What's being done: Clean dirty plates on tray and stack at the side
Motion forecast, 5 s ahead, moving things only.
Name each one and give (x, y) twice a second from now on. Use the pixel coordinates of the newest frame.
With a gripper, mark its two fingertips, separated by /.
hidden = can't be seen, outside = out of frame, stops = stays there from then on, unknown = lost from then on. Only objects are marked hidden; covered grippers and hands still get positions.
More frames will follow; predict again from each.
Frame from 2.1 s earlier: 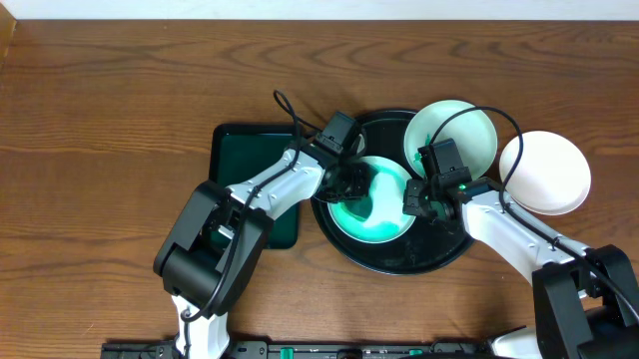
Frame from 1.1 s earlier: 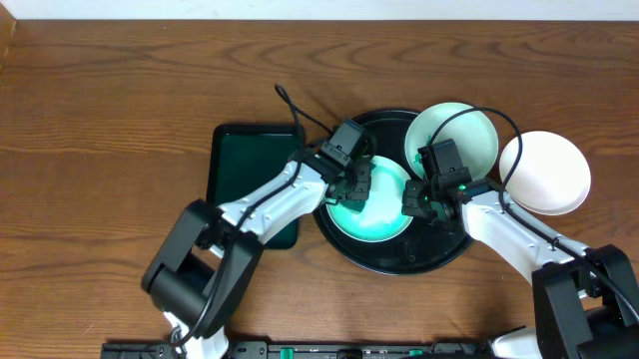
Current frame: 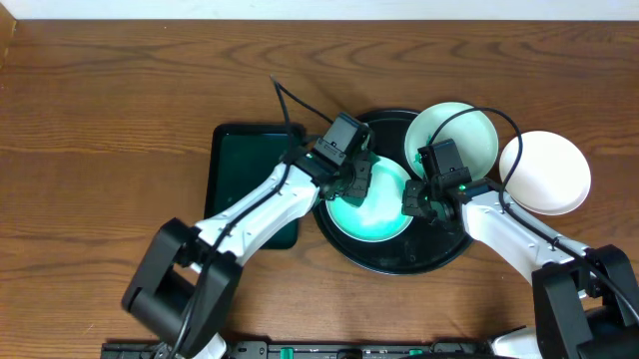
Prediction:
green sponge: (359, 182) (358, 183) (360, 179) (362, 177) (359, 180) (356, 183) (355, 194) (353, 203) (342, 186) (266, 186) (241, 191)
robot's left gripper: (357, 176)/(359, 177) (359, 184)/(361, 185) (393, 192)/(395, 192) (356, 170)/(358, 170) (372, 174)/(375, 174) (368, 172)/(371, 172) (345, 192)/(348, 193) (369, 208)/(372, 208) (360, 188)/(362, 188) (254, 180)/(257, 179) (239, 181)/(241, 180)

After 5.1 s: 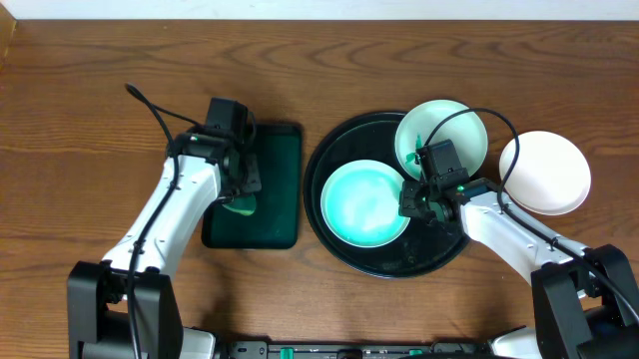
mint green plate: (365, 203) (365, 203) (365, 203) (365, 203) (365, 203) (365, 203) (365, 203) (365, 203) (366, 203) (368, 197) (356, 181)
robot's left gripper: (239, 185)/(242, 184) (237, 193)/(240, 193) (236, 194)/(239, 194) (231, 193)/(233, 193) (230, 191)/(233, 190) (228, 198)/(238, 197) (216, 164)/(251, 158) (193, 147)/(233, 136) stops
robot's right gripper: (408, 201)/(408, 201) (408, 201)/(408, 201) (408, 201)/(408, 201) (408, 201)/(408, 201) (408, 201)/(408, 201) (406, 200)/(410, 201) (404, 200)/(412, 201) (408, 202)/(408, 202) (409, 206)/(409, 206) (414, 199)/(414, 199) (414, 181)/(414, 181)

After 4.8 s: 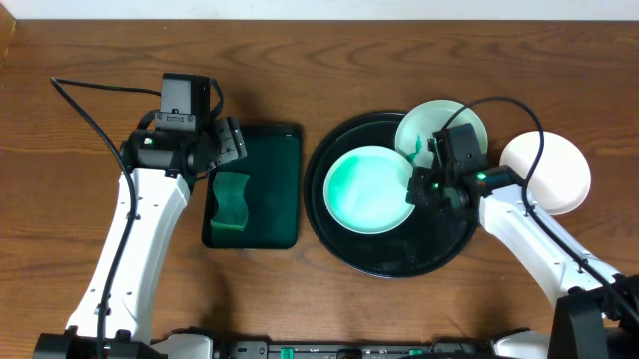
mint green plate: (369, 189) (336, 168) (301, 151) (280, 141) (270, 125) (260, 110) (256, 103) stops
robot's right gripper: (414, 190)/(414, 190) (406, 160)/(406, 160) (345, 147)/(345, 147) (324, 134)/(324, 134) (319, 115)/(319, 115) (296, 92)/(296, 92) stops

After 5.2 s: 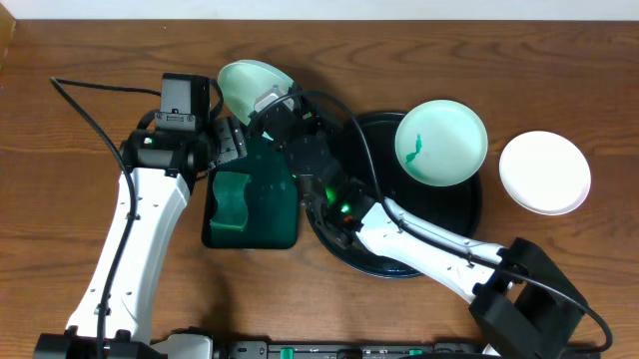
mint green plate: (259, 100) (259, 100) (262, 99) (266, 98) (326, 95) (387, 92) (448, 97) (510, 134) (546, 167) stops
robot's right gripper: (296, 87)/(296, 87) (296, 87)/(296, 87) (296, 87)/(296, 87) (304, 88)/(304, 88) (323, 106)/(323, 106) (370, 100)/(370, 100) (515, 112)/(515, 112) (594, 156)/(594, 156) (582, 196)/(583, 196) (556, 174)/(573, 195) (502, 117)/(531, 121)

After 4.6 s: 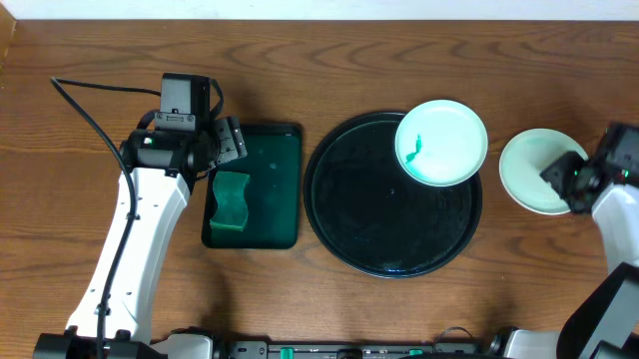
mint plate with green smear: (441, 143) (441, 143) (441, 143) (441, 143) (438, 143) (421, 152) (399, 167) (388, 175) (387, 179) (385, 183) (383, 185)
robot's right gripper: (548, 164)/(566, 183) (497, 119)/(525, 122) (487, 132)/(499, 133) (484, 135)/(494, 136) (483, 142)/(485, 142) (453, 151)/(453, 151) (438, 172)/(438, 172) (429, 178)/(429, 178) (429, 180)/(429, 180) (425, 181)/(425, 181) (424, 181)/(429, 180)

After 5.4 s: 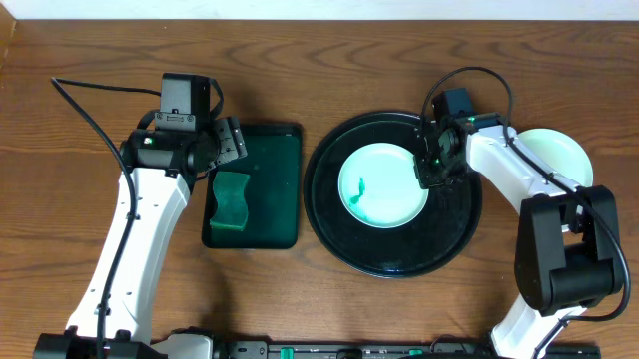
robot's left gripper: (192, 147)/(234, 136) (192, 147)/(234, 136) (192, 147)/(234, 136) (208, 173)/(248, 163) (219, 193)/(257, 183) (235, 201)/(245, 198) (237, 201)/(257, 196) (233, 198)/(254, 194) (224, 197)/(244, 192) stops

